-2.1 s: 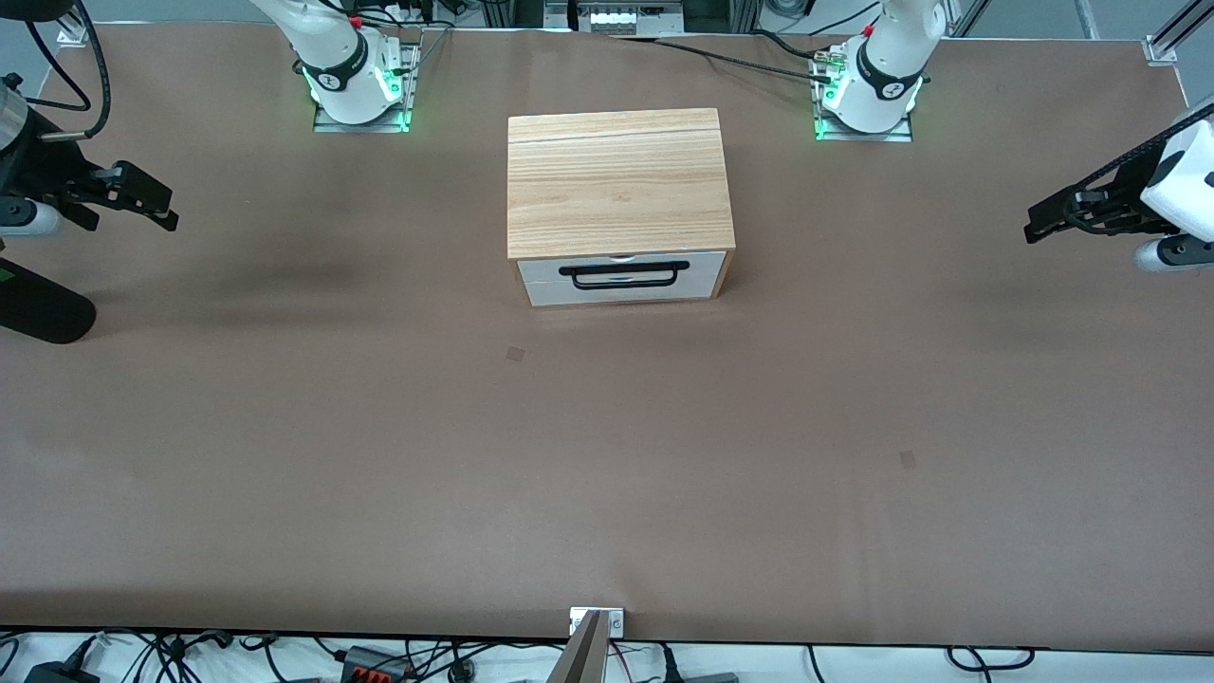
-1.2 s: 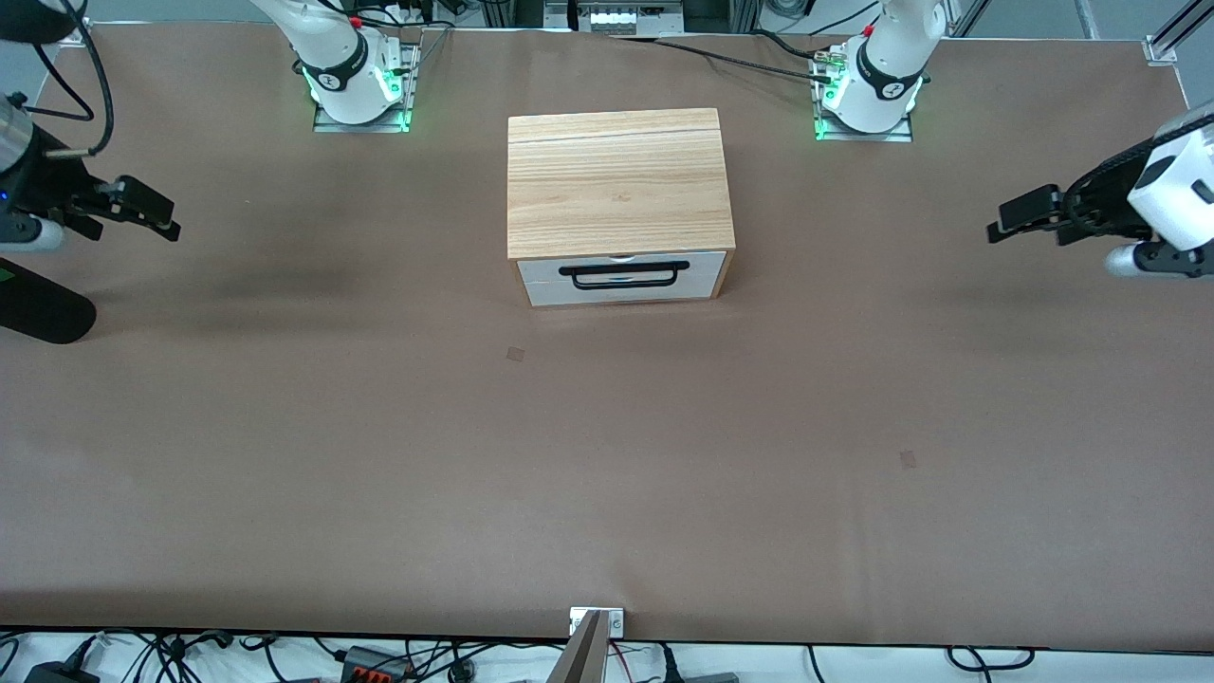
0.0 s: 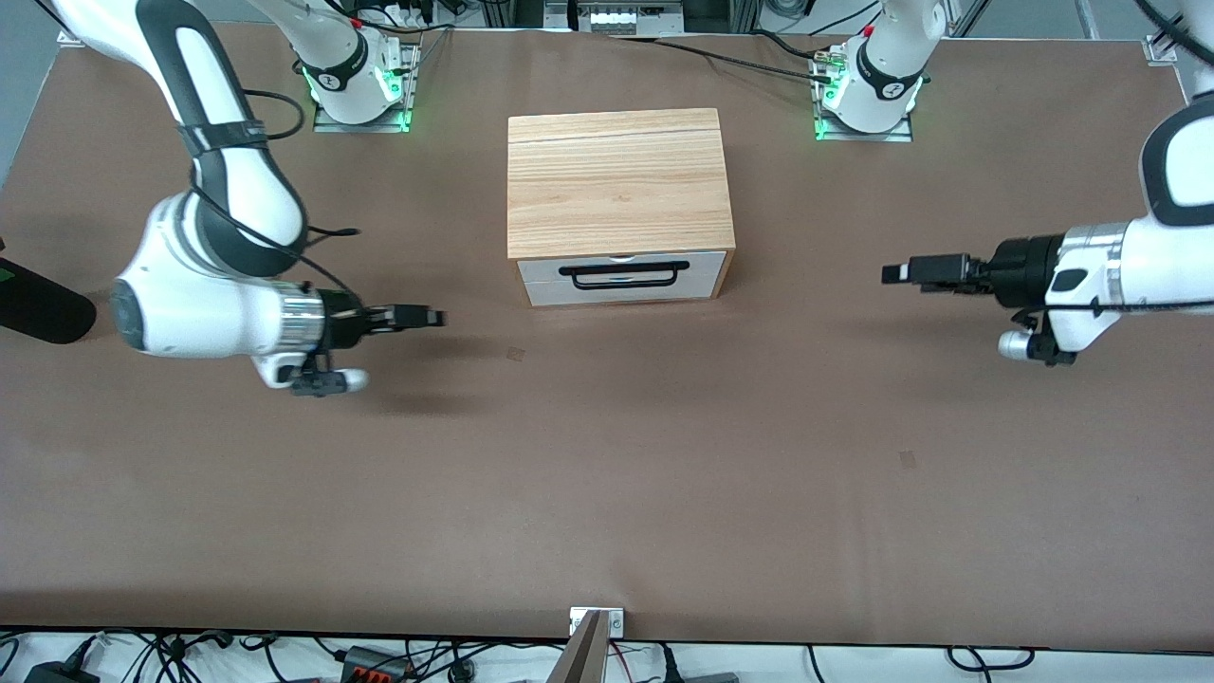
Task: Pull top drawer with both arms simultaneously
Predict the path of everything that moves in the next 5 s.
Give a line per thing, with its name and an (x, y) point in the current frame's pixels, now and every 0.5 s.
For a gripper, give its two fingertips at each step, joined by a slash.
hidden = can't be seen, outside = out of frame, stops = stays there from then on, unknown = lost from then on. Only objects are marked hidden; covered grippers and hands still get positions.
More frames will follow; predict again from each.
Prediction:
robot's left gripper: (883, 275)/(919, 285) (848, 322)/(868, 346) (747, 316)/(756, 340) (720, 309)/(715, 329) (690, 291)/(678, 308) (678, 283)/(674, 301) (661, 273)/(664, 292) (655, 271)/(657, 283) stops
robot's right gripper: (399, 325)/(438, 319) (498, 333)/(520, 313) (547, 330)/(546, 307) (570, 312)/(569, 289) (579, 298)/(578, 280) (581, 283)/(579, 267) (584, 279)/(584, 274) stops

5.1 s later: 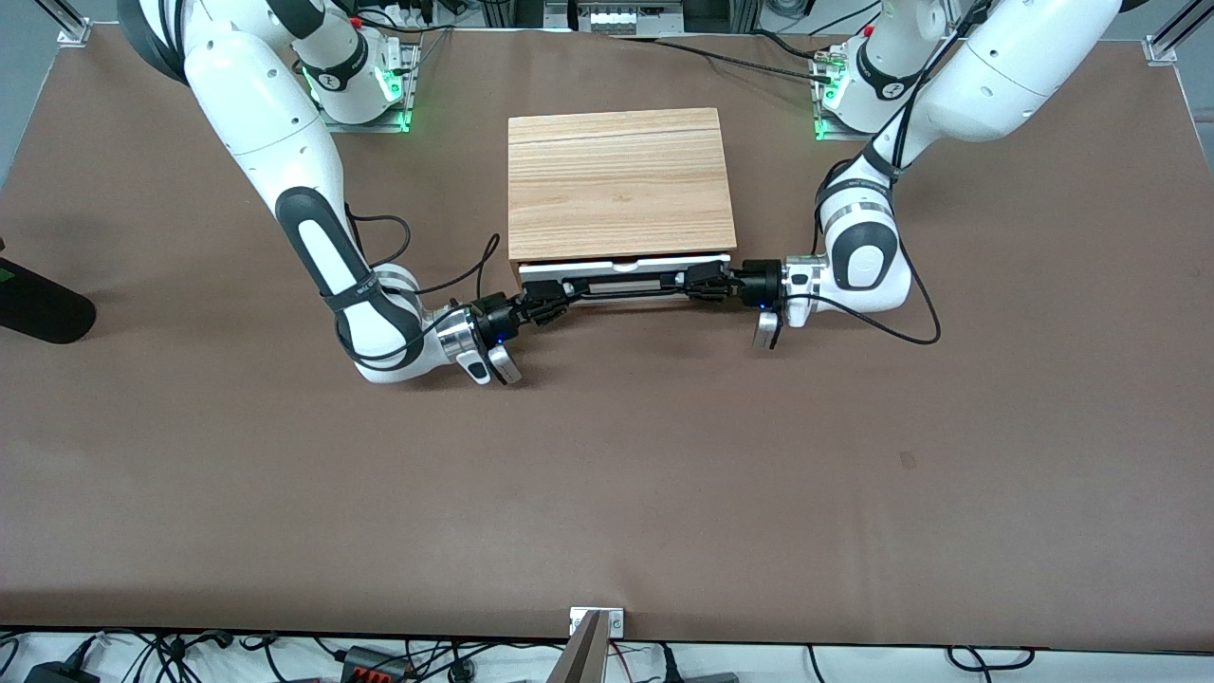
white-fronted wooden drawer with black handle: (618, 207) (620, 230) (622, 251) stops
robot's left gripper: (659, 282)/(660, 287) (661, 311)/(662, 315) (663, 332)/(664, 337) (666, 332)/(670, 345) (676, 340)/(682, 354) (738, 363)/(752, 387) (830, 360)/(855, 399) (945, 328)/(994, 370) (1068, 282)/(1142, 309) (1064, 273)/(1149, 276) (1024, 267)/(1108, 275)
robot's right gripper: (588, 289)/(587, 285) (587, 314)/(586, 310) (588, 337)/(588, 333) (586, 351)/(586, 344) (567, 380)/(571, 365) (505, 397)/(524, 380) (414, 374)/(444, 356) (327, 341)/(375, 331) (190, 300)/(258, 302) (72, 319)/(141, 328) (66, 287)/(139, 295)

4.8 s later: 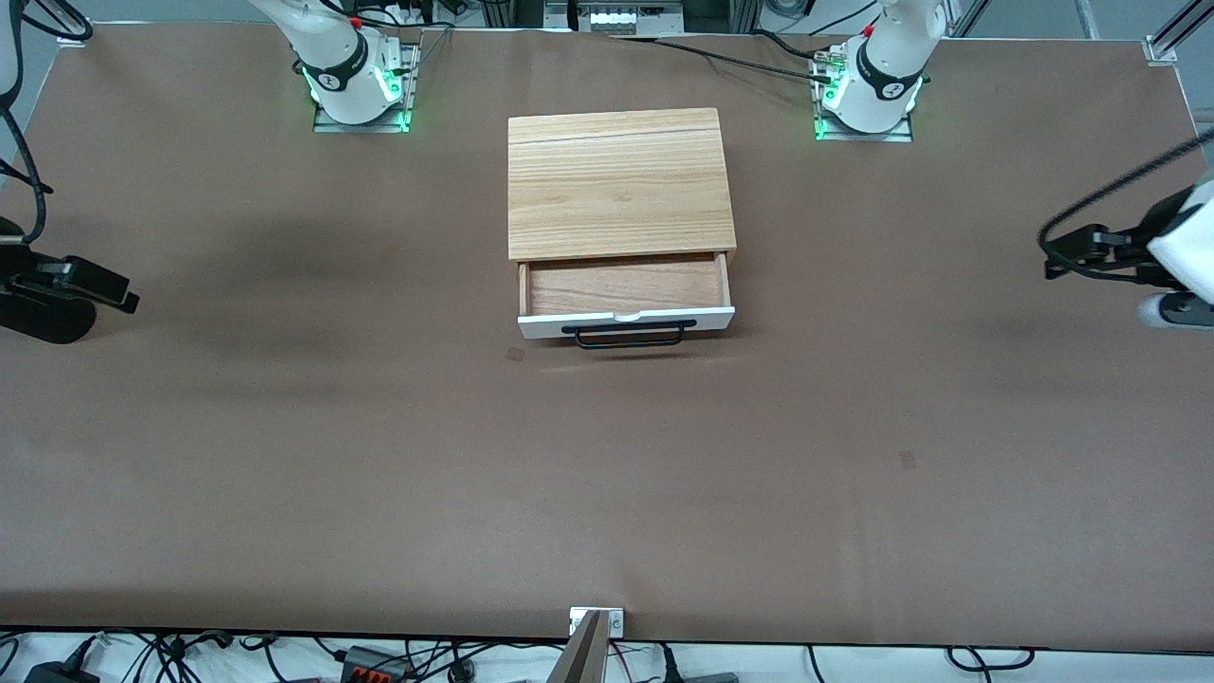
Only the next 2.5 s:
robot's left gripper: (1049, 270)/(1133, 276) (1039, 268)/(1121, 274) (1024, 265)/(1105, 271) (1038, 228)/(1115, 232) stops
robot's right gripper: (57, 297)/(131, 305) (88, 267)/(158, 274) (94, 250)/(164, 255) (101, 251)/(173, 252) stops

